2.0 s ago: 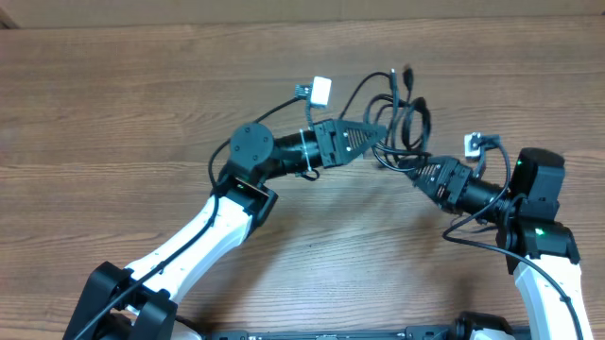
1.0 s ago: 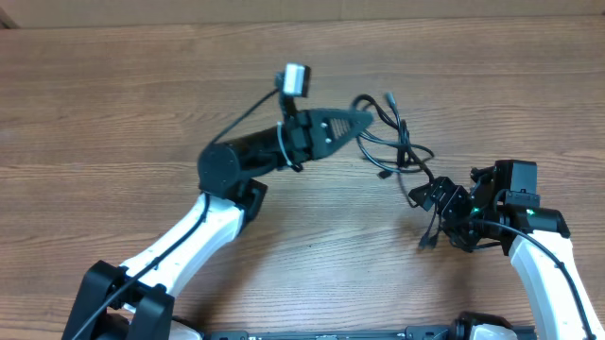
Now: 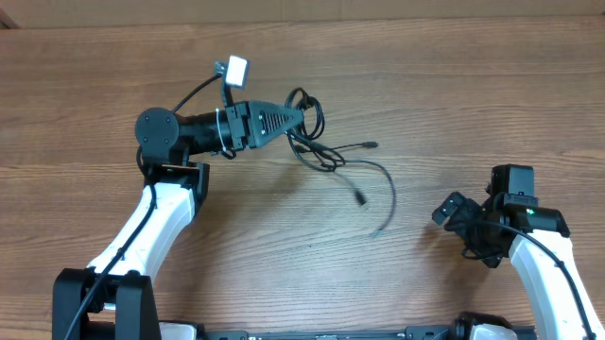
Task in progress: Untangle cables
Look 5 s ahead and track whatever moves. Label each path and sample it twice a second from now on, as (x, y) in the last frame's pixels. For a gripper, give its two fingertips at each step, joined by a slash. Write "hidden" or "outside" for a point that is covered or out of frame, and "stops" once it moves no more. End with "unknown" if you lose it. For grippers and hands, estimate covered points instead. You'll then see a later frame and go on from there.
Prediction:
tangled black cables: (329, 152) (326, 192) (313, 208) (297, 209) stops
robot's left gripper: (304, 118)/(304, 118) (318, 151)/(318, 151) (276, 200)/(276, 200) (264, 183)/(264, 183) stops
robot's right gripper: (436, 215)/(472, 245) (428, 210)/(461, 240) (423, 207)/(454, 237) stops

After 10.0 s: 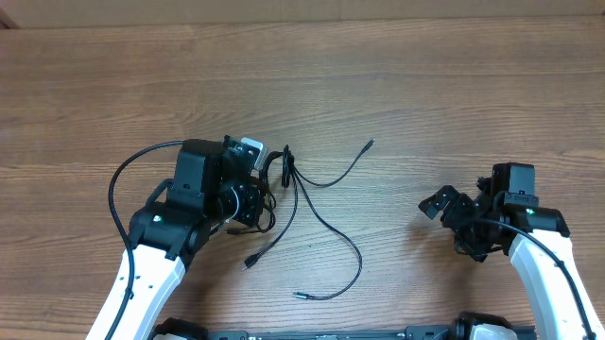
tangled black cables: (297, 209) (297, 209) (297, 209) (306, 202) (315, 195) (315, 195) (315, 195) (315, 195) (315, 195) (314, 197) (312, 203)
robot's left gripper: (266, 186)/(266, 186) (266, 186)/(266, 186) (266, 187)/(266, 188) (289, 171)/(289, 171) stops

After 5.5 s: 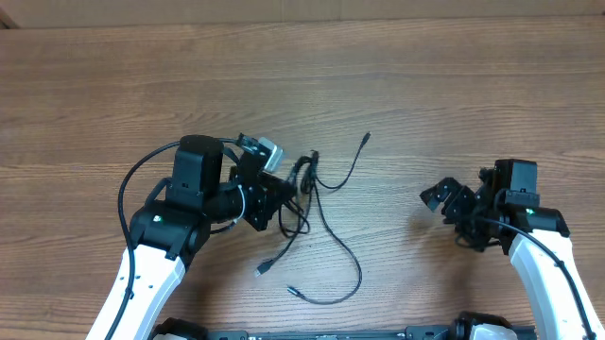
tangled black cables: (310, 209) (321, 206) (328, 200) (333, 197) (345, 195) (348, 186) (339, 187) (337, 188) (334, 189) (331, 192) (328, 194)
robot's left gripper: (296, 190)/(296, 190) (320, 199)/(320, 199) (305, 177)/(305, 178) (321, 190)/(321, 191) (308, 163)/(312, 167) (272, 156)/(307, 176) (326, 163)/(345, 192) (342, 165)/(342, 165) (327, 167)/(328, 167) (328, 166)/(328, 166) (332, 172)/(332, 172)
robot's right gripper: (424, 195)/(456, 224) (424, 183)/(454, 210) (394, 169)/(410, 165) (366, 198)/(367, 161) (361, 185)/(361, 185) (373, 173)/(373, 173) (354, 176)/(354, 176) (354, 180)/(354, 178) (357, 177)/(369, 173) (347, 182)/(352, 173) (352, 173)/(357, 168)

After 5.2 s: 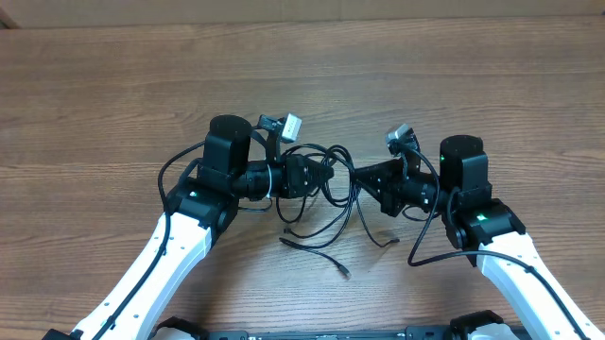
tangled black cables: (327, 195) (331, 195) (334, 195) (335, 198) (339, 198) (344, 188) (340, 183) (333, 184) (328, 196) (333, 209) (343, 214)
robot's left gripper: (332, 172)/(332, 172) (324, 166)/(324, 166) (328, 179)/(328, 179) (336, 186)/(337, 186) (309, 182)/(309, 182) (316, 189)/(316, 189) (313, 188)/(324, 186) (324, 184)/(329, 182) (323, 192)/(323, 192) (333, 200)/(333, 200) (344, 207)/(344, 207)
robot's right gripper: (355, 175)/(355, 174) (404, 186)/(404, 186) (352, 194)/(365, 179) (359, 188)/(359, 187) (365, 181)/(365, 181) (380, 171)/(380, 171) (360, 160)/(360, 160) (355, 164)/(356, 164) (348, 184)/(365, 173) (354, 185)/(374, 158) (356, 184)/(372, 158)

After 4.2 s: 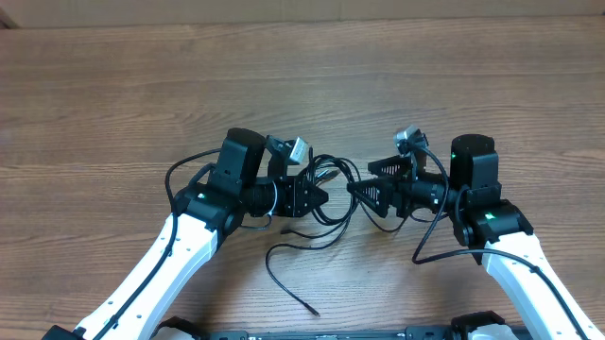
tangled black cables: (327, 205) (337, 212) (346, 215) (339, 210) (331, 207) (328, 190) (329, 176) (330, 181) (333, 189) (338, 195) (343, 200)
robot's left gripper: (327, 197)/(327, 197) (341, 206)/(342, 206) (354, 211)/(354, 211) (338, 202)/(338, 202) (316, 197)/(316, 197) (326, 184)/(326, 184) (322, 184)/(322, 184) (319, 188)/(319, 188) (326, 195)/(326, 195) (331, 185)/(331, 185) (338, 191)/(338, 192)
robot's right gripper: (351, 186)/(368, 167) (354, 186)/(374, 156) (356, 183)/(372, 159) (366, 171)/(366, 171) (409, 165)/(409, 165) (431, 194)/(432, 194) (418, 190)/(446, 205) (402, 185)/(435, 200) (364, 199)/(370, 170) (373, 177)/(373, 177) (424, 185)/(457, 215)

